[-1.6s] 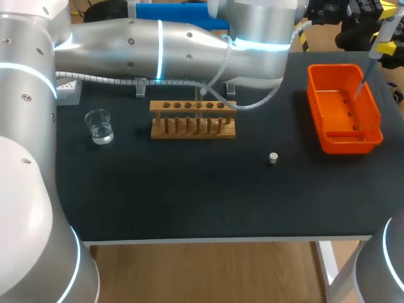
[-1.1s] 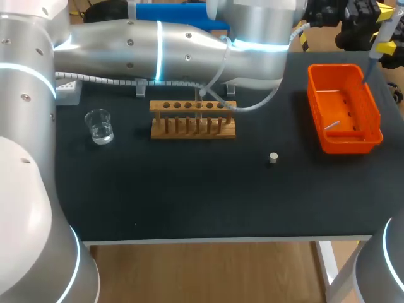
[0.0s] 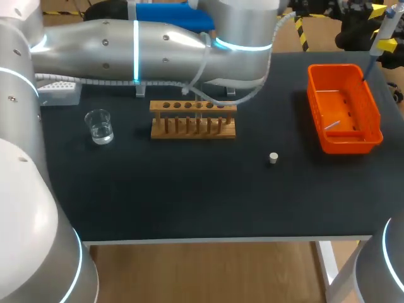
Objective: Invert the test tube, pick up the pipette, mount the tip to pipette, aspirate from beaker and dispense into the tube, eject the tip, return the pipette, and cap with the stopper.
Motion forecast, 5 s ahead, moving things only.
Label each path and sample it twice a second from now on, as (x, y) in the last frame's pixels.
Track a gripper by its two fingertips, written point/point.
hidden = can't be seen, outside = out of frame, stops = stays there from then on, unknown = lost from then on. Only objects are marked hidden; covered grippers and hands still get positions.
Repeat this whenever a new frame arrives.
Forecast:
white and blue pipette: (386, 33) (386, 33) (386, 33) (386, 33) (386, 33) (386, 33) (386, 33) (377, 39) (355, 44) (338, 52) (322, 61)
robot's left gripper: outside/(386, 6) outside/(355, 14) (311, 9)/(318, 34) (279, 29)/(287, 52) (258, 37)/(266, 61) (254, 38)/(263, 62) (254, 37)/(263, 61) (254, 37)/(263, 61) (249, 38)/(258, 63) (227, 54)/(237, 80) (220, 56)/(229, 83)
robot's right gripper: (376, 42)/(372, 36) (376, 42)/(372, 36) (376, 42)/(372, 36) (376, 42)/(372, 36) (376, 42)/(372, 36) (376, 42)/(372, 36) (376, 42)/(372, 36) (367, 49)/(362, 42) (346, 55)/(340, 48) (326, 65)/(322, 58) (313, 71)/(308, 64)

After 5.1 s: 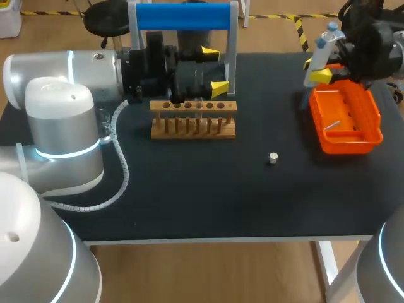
white and blue pipette: (319, 62) (295, 72) (271, 82) (251, 88) (240, 86) (232, 81) (224, 77) (222, 77) stops
robot's left gripper: (220, 56)/(228, 82) (220, 56)/(228, 82) (220, 56)/(228, 82) (220, 56)/(228, 82) (220, 56)/(228, 82) (220, 56)/(228, 82) (220, 56)/(228, 82) (220, 56)/(228, 82) (222, 63)/(226, 75) stops
robot's right gripper: (308, 75)/(304, 67) (285, 83)/(282, 75) (258, 95)/(254, 87) (240, 102)/(237, 94) (227, 96)/(224, 88) (216, 95)/(214, 87) (211, 89)/(209, 81) (209, 89)/(208, 81) (209, 88)/(207, 80) (208, 88)/(207, 81) (213, 94)/(208, 74)

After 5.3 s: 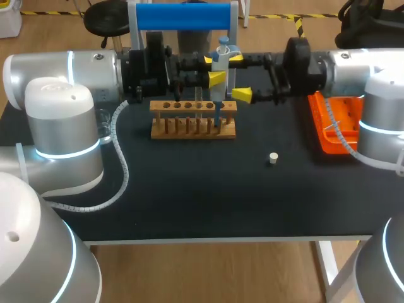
white and blue pipette: (220, 75) (220, 75) (220, 75) (220, 75) (220, 75) (220, 75) (220, 75) (220, 75) (220, 75) (197, 67) (174, 58)
robot's left gripper: (223, 65)/(225, 72) (223, 65)/(225, 72) (223, 65)/(225, 72) (223, 65)/(225, 72) (223, 65)/(225, 72) (223, 65)/(225, 72) (223, 65)/(225, 72) (223, 65)/(225, 72) (223, 65)/(225, 72) (219, 65)/(221, 72) (181, 53)/(185, 60)
robot's right gripper: (229, 92)/(224, 65) (263, 70)/(261, 45) (266, 51)/(267, 29) (245, 43)/(248, 23) (235, 37)/(240, 16) (223, 31)/(229, 11) (216, 29)/(222, 8) stops

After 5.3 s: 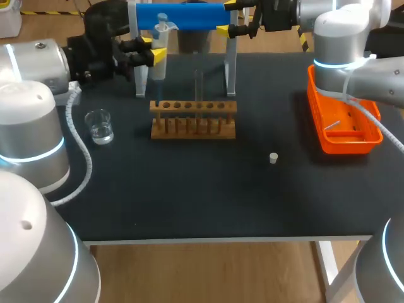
white and blue pipette: (160, 53) (153, 42) (157, 32) (161, 26) (160, 22) (156, 20) (153, 19) (152, 19) stops
robot's left gripper: (160, 43)/(165, 49) (152, 31)/(157, 36) (155, 22)/(161, 27) (162, 16)/(168, 20) (157, 12)/(164, 15) (152, 11)/(159, 13) (147, 10)/(155, 11) (144, 11)/(152, 11) (147, 12)/(155, 12) stops

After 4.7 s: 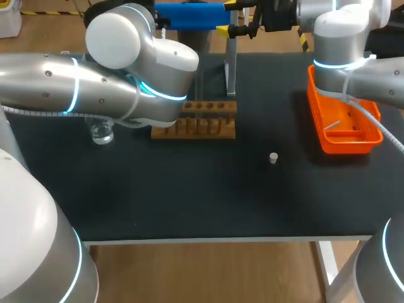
robot's left gripper: (145, 13)/(153, 13) (147, 15)/(155, 15) (148, 18)/(156, 19) (140, 13)/(164, 13) outside outside/(178, 6) (156, 18)/(175, 39) (168, 44)/(174, 66) (180, 55)/(188, 77) (188, 66)/(197, 87) (195, 69)/(202, 91)

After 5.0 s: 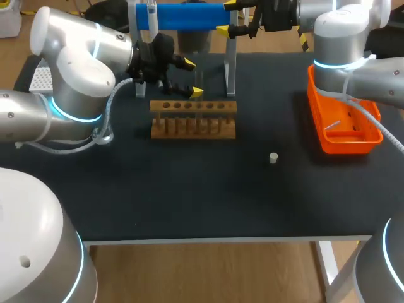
robot's left gripper: (195, 69)/(202, 91) (202, 73)/(208, 95) (207, 75)/(213, 97) (206, 76)/(212, 98) stops
robot's right gripper: (215, 29)/(222, 8) (215, 29)/(222, 8) (215, 29)/(222, 8) (215, 29)/(222, 8) (215, 29)/(222, 8) (215, 29)/(222, 8) (215, 29)/(222, 8) (215, 29)/(222, 8) (222, 33)/(228, 12) (264, 50)/(270, 29) (296, 85)/(303, 63)

